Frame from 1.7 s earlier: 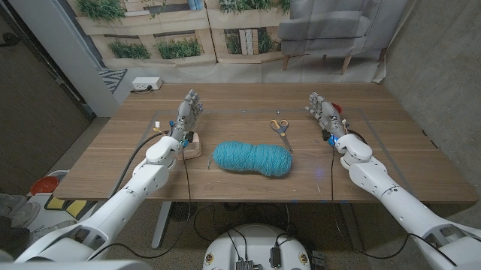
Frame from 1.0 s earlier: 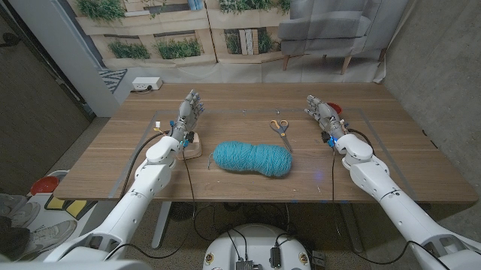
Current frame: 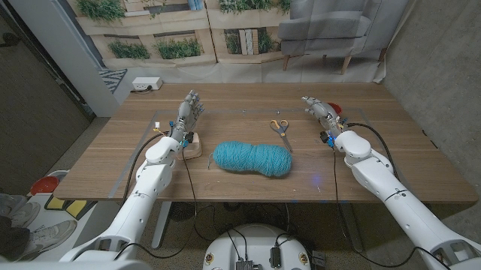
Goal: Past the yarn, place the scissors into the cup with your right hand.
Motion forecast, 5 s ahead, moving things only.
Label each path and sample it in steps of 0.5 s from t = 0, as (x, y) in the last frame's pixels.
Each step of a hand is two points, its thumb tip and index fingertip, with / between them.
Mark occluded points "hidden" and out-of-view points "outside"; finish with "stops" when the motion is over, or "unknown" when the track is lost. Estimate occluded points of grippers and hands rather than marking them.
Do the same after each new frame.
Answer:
right robot hand: (306, 110)/(302, 98) (300, 105)/(302, 98) (295, 103)/(302, 98) (292, 104)/(301, 98) (289, 106)/(299, 99) (285, 108)/(297, 100) (283, 111)/(295, 102) (280, 114)/(293, 104) (276, 118)/(291, 107) (274, 121)/(289, 110) (272, 125)/(287, 114)

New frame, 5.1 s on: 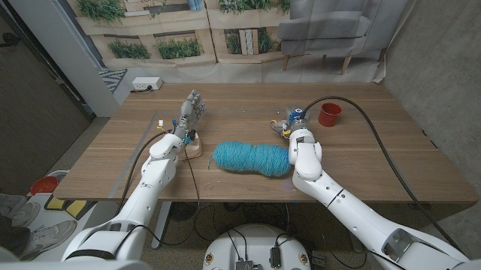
right robot hand: (271, 125)/(287, 115) (273, 129)/(288, 120) (274, 132)/(288, 125) (278, 134)/(288, 129) (280, 135)/(288, 132) (282, 135)/(288, 132) (283, 135)/(289, 132) (284, 135)/(290, 132) (284, 134)/(290, 131) (284, 131)/(290, 128) (285, 128)/(291, 125)

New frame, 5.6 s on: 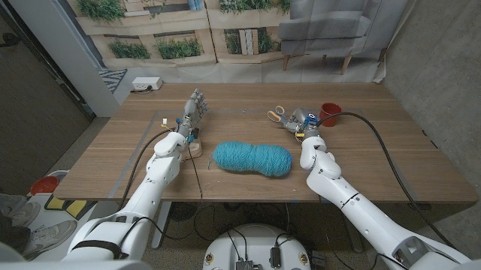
orange and grey scissors: (283, 119) (284, 114) (287, 108) (290, 103) (292, 99) (294, 95) (298, 91) (303, 87) (308, 83) (314, 79) (319, 78)
left robot hand: (195, 94)/(197, 89) (195, 91)/(197, 84) (195, 87)/(198, 81) stops
right robot hand: (285, 124)/(291, 121) (286, 120)/(292, 116) (287, 115)/(294, 111) (289, 109)/(296, 105) (291, 106)/(298, 101) (293, 103)/(299, 98) (296, 99)/(302, 95) (300, 94)/(307, 91) (305, 90)/(312, 88) (311, 87)/(318, 85) (317, 86)/(323, 83)

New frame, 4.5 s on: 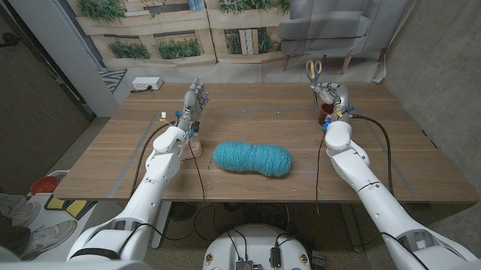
orange and grey scissors: (314, 79) (319, 78) (324, 77) (326, 77) (327, 78) (329, 81) (330, 84) (331, 88) (330, 90) (330, 93) (330, 95)
right robot hand: (311, 87)/(318, 85) (317, 86)/(323, 83) (321, 84)/(327, 82) (323, 83)/(329, 82) (324, 84)/(331, 83) (326, 85)/(333, 85) (327, 88)/(333, 88) (328, 91)/(334, 90) (327, 93)/(333, 93) (326, 95)/(333, 95) (326, 98)/(333, 97)

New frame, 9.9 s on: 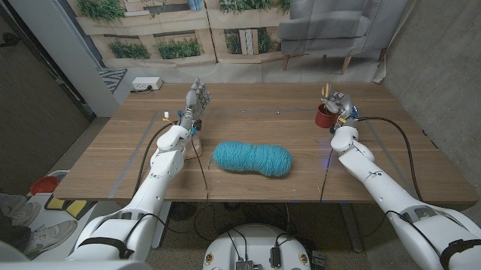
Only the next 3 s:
right robot hand: (322, 98)/(332, 93) (321, 96)/(334, 92) (321, 95)/(335, 90) (321, 93)/(336, 87) (322, 91)/(339, 84) (324, 88)/(342, 80) (325, 87)/(344, 78)

